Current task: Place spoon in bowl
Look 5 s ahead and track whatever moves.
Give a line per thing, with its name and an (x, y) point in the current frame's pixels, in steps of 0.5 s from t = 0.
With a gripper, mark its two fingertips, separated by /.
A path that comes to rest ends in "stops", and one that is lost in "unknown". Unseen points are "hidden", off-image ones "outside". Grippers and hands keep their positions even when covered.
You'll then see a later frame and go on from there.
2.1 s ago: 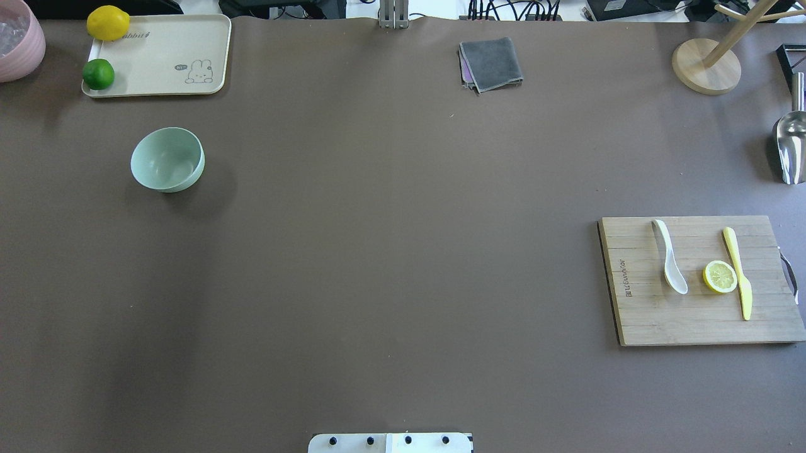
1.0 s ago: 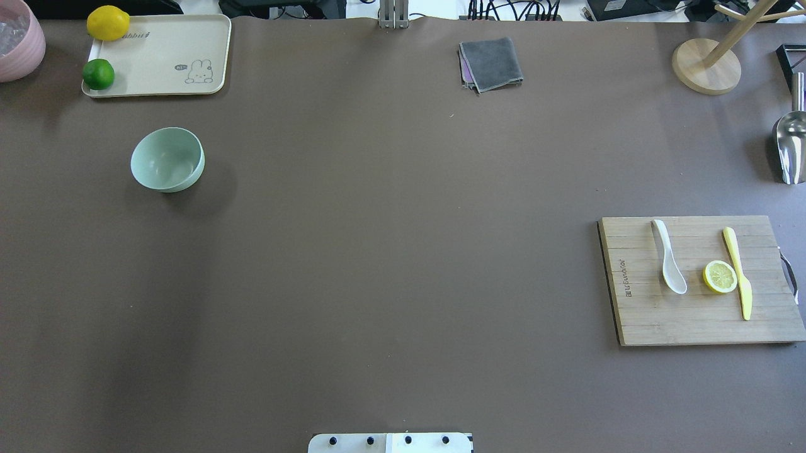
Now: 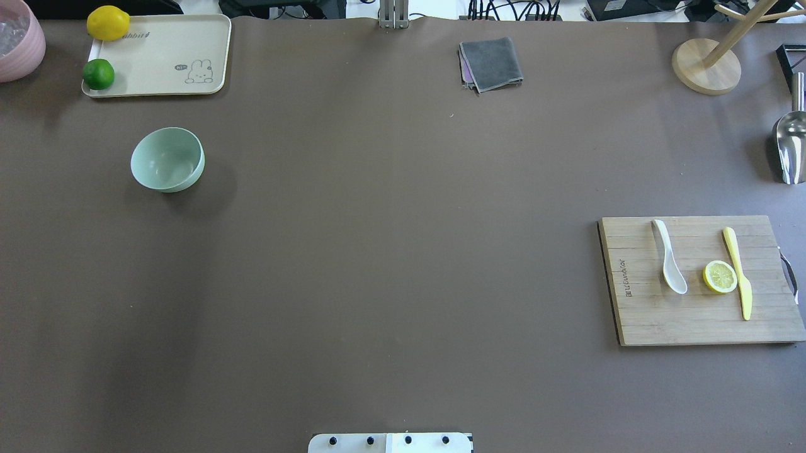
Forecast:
mint green bowl: (167, 160) (167, 160) (167, 160) (167, 160) (167, 160) (167, 160) (167, 160) (167, 160) (168, 159) (171, 148) (228, 123)
robot's left gripper: outside outside outside outside outside outside (72, 137)/(109, 146) (127, 160)/(163, 170) (131, 166)/(161, 175) (140, 156)/(142, 156) (200, 119)/(202, 119)
robot's right gripper: outside outside outside outside outside outside outside outside (799, 148)/outside (787, 152)/outside (737, 166)/(773, 152)

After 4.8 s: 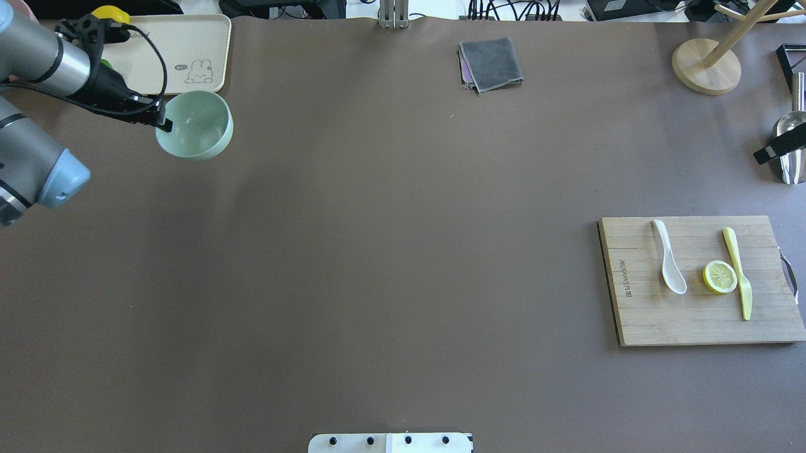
mint green bowl: (194, 125) (284, 121) (354, 152) (385, 184) (390, 199) (394, 214) (397, 221) stops
white ceramic spoon: (670, 260) (670, 260) (670, 260) (670, 260) (670, 260) (670, 260) (670, 260) (670, 260) (668, 259) (645, 242) (586, 203)
robot's left gripper: (166, 130)/(167, 130) (255, 125)/(257, 125) (323, 160)/(325, 160) (360, 209)/(362, 209) (359, 220)/(371, 220) (333, 191)/(375, 191) (316, 168)/(362, 169) (306, 160)/(353, 162) (285, 147)/(331, 148) (170, 89)/(217, 100) (30, 60)/(81, 81)
robot's right gripper: (763, 158)/(800, 144) (692, 180)/(728, 165) (677, 200)/(718, 195) (669, 211)/(713, 212) (656, 216)/(700, 218) (644, 229)/(688, 232) (648, 237)/(693, 238) (649, 240)/(683, 241) (656, 241)/(664, 241) (632, 224)/(640, 224) (579, 179)/(587, 179)

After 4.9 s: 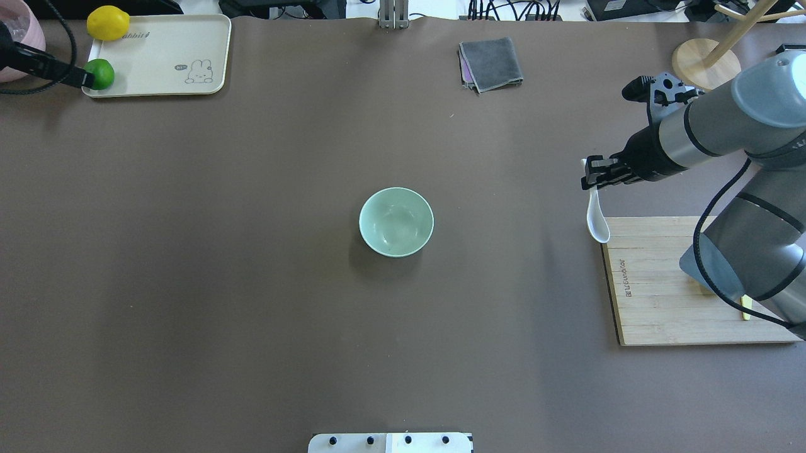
white ceramic spoon: (594, 205) (519, 181) (448, 159) (423, 170) (399, 180) (390, 191) (392, 204) (394, 215) stops
robot's left gripper: (40, 59)/(91, 79) outside/(37, 111) outside/(9, 136) outside outside outside outside outside outside outside outside
robot's right gripper: (585, 185)/(593, 185) (520, 140)/(529, 140) (438, 137)/(447, 136) (393, 133)/(402, 131) (379, 157)/(387, 155) (387, 168)/(396, 166) (374, 160)/(410, 154) (456, 91)/(506, 92) (625, 77)/(671, 81) (787, 128)/outside outside

